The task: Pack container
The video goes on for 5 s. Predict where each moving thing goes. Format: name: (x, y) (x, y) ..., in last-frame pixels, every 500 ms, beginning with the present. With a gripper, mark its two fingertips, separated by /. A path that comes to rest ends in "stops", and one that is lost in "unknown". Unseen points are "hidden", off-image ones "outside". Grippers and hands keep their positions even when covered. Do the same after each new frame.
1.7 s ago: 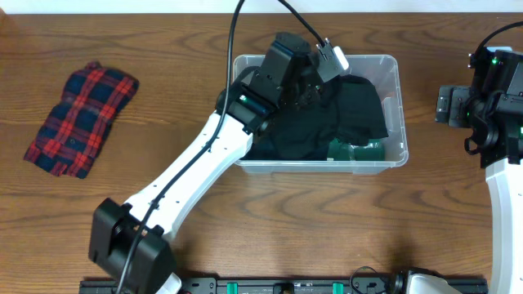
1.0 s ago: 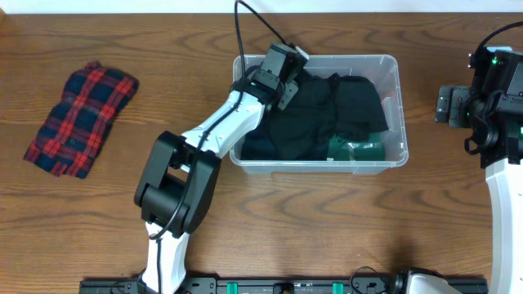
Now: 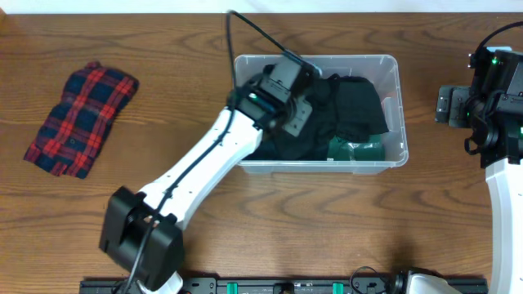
red and navy plaid shirt: (82, 120) (82, 120) (82, 120) (82, 120) (82, 120) (82, 120) (82, 120) (82, 120) (80, 120) (84, 109) (104, 72)
robot's left gripper: (295, 108)/(296, 108) (301, 145)/(301, 145) (303, 123)/(304, 124) (191, 76)/(202, 78) (68, 82)/(110, 82) (70, 102)/(107, 107) (81, 110)/(116, 116) (84, 112)/(118, 118) (89, 114)/(106, 117) (94, 114)/(100, 115) (101, 65)/(108, 66)

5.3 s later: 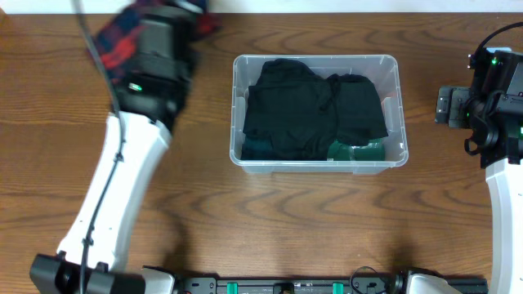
red and navy plaid shirt: (151, 34) (297, 71) (298, 79) (299, 87) (301, 96) (304, 101) (307, 107) (308, 108) (309, 110) stops
robot's left gripper: (163, 39)/(170, 42) (295, 83)/(299, 88) (323, 116)/(326, 121) (317, 106)/(320, 111) (306, 103)/(308, 108) (310, 107)/(320, 122) (304, 109)/(324, 142) (326, 109)/(326, 109) (308, 108)/(309, 108) (310, 123)/(311, 124) (263, 71)/(279, 77)

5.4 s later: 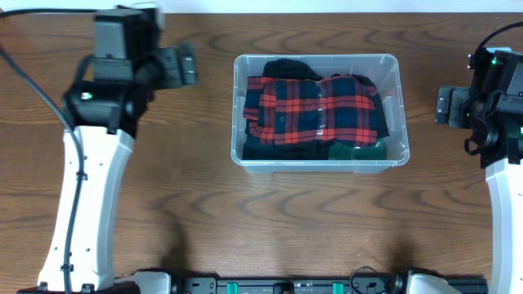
robot's left gripper: (141, 56)/(189, 54) (118, 59)/(165, 52) (118, 59)/(165, 52) (115, 84)/(163, 77) (130, 137)/(174, 131) (146, 155)/(187, 152) (149, 164)/(189, 162) stops

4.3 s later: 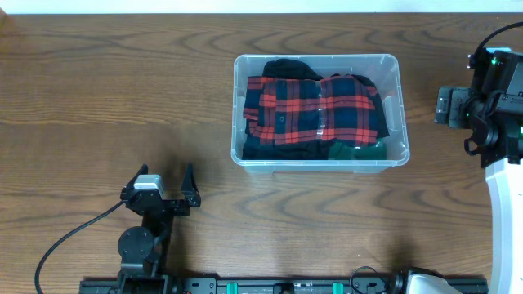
robot's right gripper: (449, 98)/(505, 101) (449, 98)/(505, 101) (448, 98)/(505, 101) (437, 121)/(496, 123) (402, 139)/(451, 140) (381, 156)/(425, 154) (377, 161)/(420, 159) (375, 166)/(417, 164) stops

